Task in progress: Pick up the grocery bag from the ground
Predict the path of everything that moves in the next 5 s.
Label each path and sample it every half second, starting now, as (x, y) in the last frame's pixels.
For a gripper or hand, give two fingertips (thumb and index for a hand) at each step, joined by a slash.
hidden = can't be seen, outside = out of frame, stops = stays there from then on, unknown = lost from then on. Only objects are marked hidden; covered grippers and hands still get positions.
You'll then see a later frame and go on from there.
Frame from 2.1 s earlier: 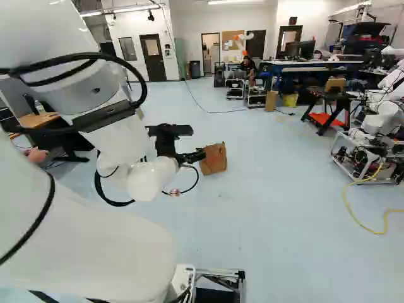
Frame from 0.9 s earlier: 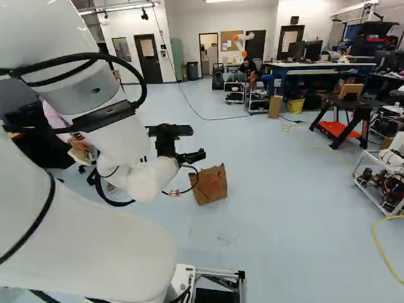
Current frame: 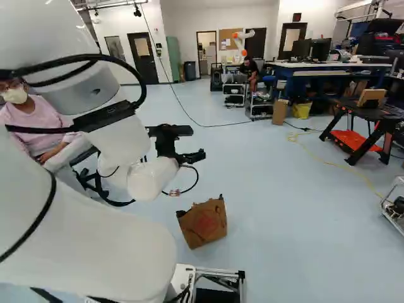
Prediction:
robot's right gripper: (174, 150)/(203, 150) (174, 150)/(203, 150) (178, 153)/(205, 154) (186, 156)/(211, 161) (191, 158)/(212, 167) (188, 163)/(206, 175) (191, 165)/(205, 179) (191, 174)/(201, 191) (192, 183)/(201, 198) (195, 190)/(204, 206) (198, 197)/(206, 213)

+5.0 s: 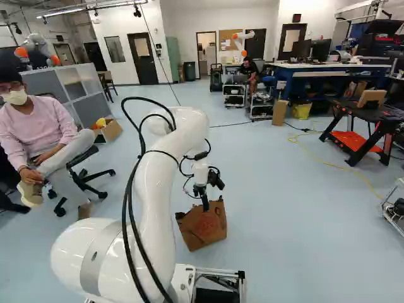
brown paper grocery bag: (203, 224) (203, 224) (203, 224) (202, 223) (201, 220) (200, 216) (199, 212) (200, 206) (202, 199) (202, 195) (201, 193)
robot's right gripper: (198, 197)/(206, 213) (200, 204)/(208, 219) (200, 207)/(207, 221) (203, 215)/(204, 216) (203, 212)/(203, 213) (202, 208)/(203, 208) (201, 204)/(201, 204) (202, 199)/(202, 199) (205, 191)/(206, 192) (205, 184)/(205, 185) (204, 185)/(205, 186)

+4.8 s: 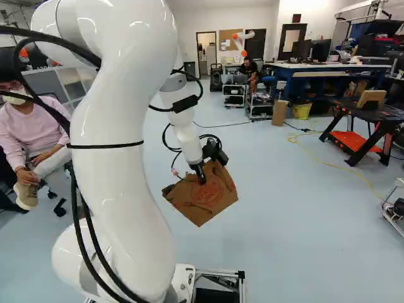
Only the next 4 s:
brown paper grocery bag: (201, 193) (201, 194) (204, 192) (208, 185) (209, 176) (204, 167) (198, 159) (194, 156) (191, 154)
human hand on the left: (37, 174)/(39, 181) (37, 174)/(39, 181) (41, 173)/(44, 179) (42, 173)/(45, 179) outside outside outside outside (48, 134)/(51, 140)
robot's right gripper: (204, 184)/(205, 185) (205, 185)/(205, 186) (206, 183)/(207, 184) (209, 179)/(210, 179) (209, 169)/(210, 170) (203, 159)/(204, 159) (196, 152)/(196, 152) (190, 149)/(191, 149) (189, 149)/(190, 149)

